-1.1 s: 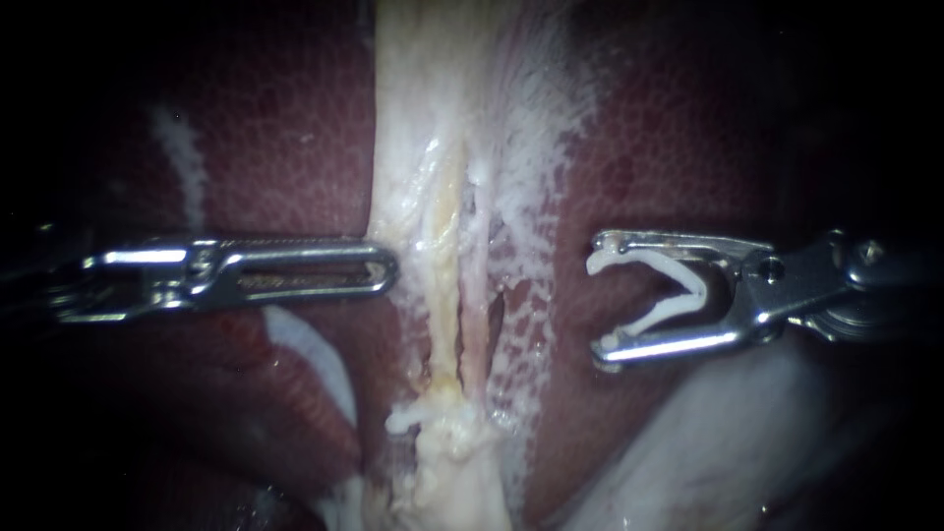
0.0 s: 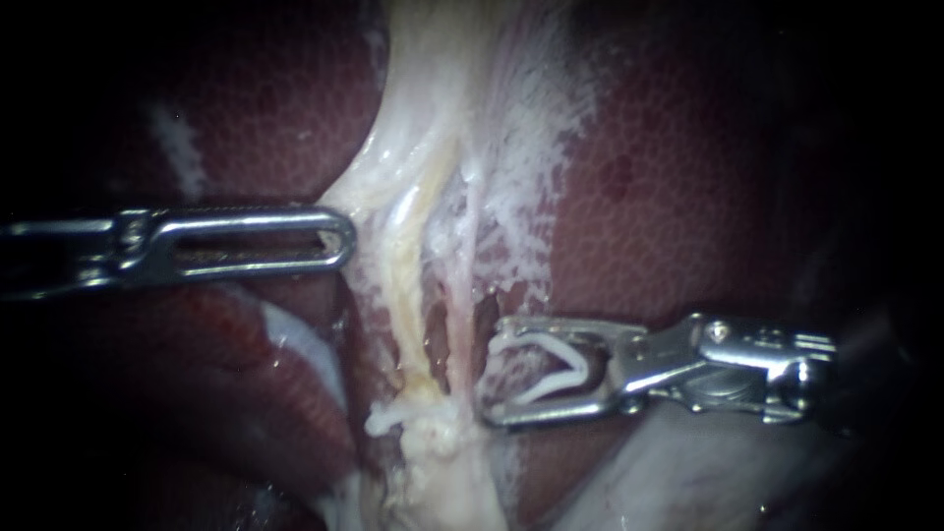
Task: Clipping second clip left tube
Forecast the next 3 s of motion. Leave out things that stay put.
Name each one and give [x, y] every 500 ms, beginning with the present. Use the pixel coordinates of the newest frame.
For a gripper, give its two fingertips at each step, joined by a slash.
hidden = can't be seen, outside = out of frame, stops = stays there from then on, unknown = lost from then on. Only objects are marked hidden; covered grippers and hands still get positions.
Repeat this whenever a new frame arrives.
white surgical clip: [540, 369] [470, 386] [441, 394] [422, 401] [403, 407] [392, 409] [383, 410]
right gripper: [497, 326]/[481, 416] [437, 348]/[416, 437] [408, 359]/[389, 446] [387, 367]/[371, 452] [366, 375]/[353, 458] [349, 383]/[341, 452] [333, 392]/[330, 444]

